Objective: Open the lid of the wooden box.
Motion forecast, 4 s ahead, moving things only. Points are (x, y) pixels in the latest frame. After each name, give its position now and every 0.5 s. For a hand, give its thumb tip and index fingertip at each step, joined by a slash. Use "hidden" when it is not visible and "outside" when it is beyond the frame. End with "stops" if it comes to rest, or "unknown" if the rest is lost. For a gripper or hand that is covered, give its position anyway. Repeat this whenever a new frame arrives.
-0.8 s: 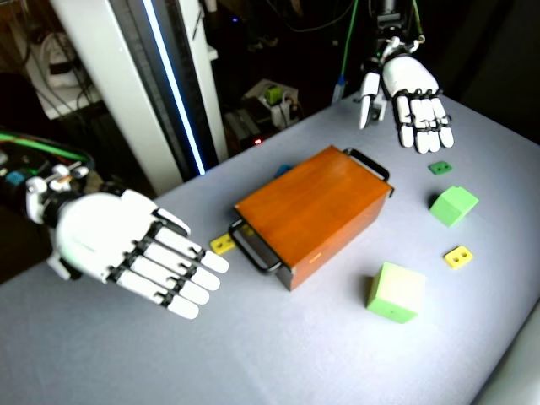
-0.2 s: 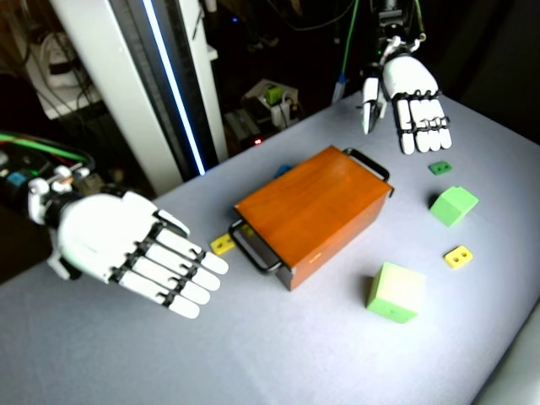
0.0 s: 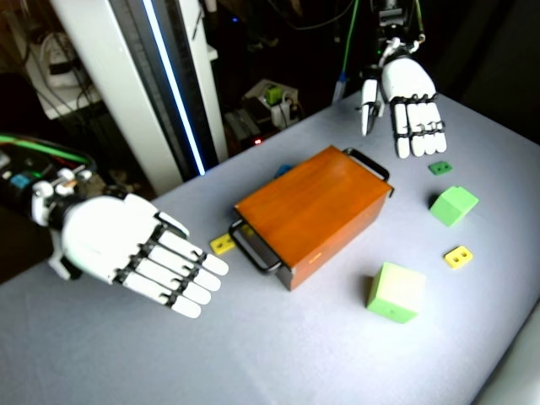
wooden box with hinged lid: (313, 214) (313, 214) (313, 214) (313, 214) (320, 215) (329, 215) (342, 224) (363, 254) (348, 247)
left robot hand: (187, 235)/(226, 270) (192, 237)/(232, 270) (203, 233)/(244, 265) (210, 231)/(250, 263) (214, 227)/(256, 257) (218, 223)/(262, 251) (222, 224)/(270, 252) (229, 241)/(281, 274) (235, 235)/(283, 265)
right robot hand: (364, 134)/(403, 156) (348, 139)/(381, 165) (340, 141)/(372, 166) (334, 141)/(365, 166) (341, 140)/(372, 157) (350, 139)/(382, 145) (361, 140)/(395, 141) (377, 147)/(420, 161) (385, 146)/(438, 152)

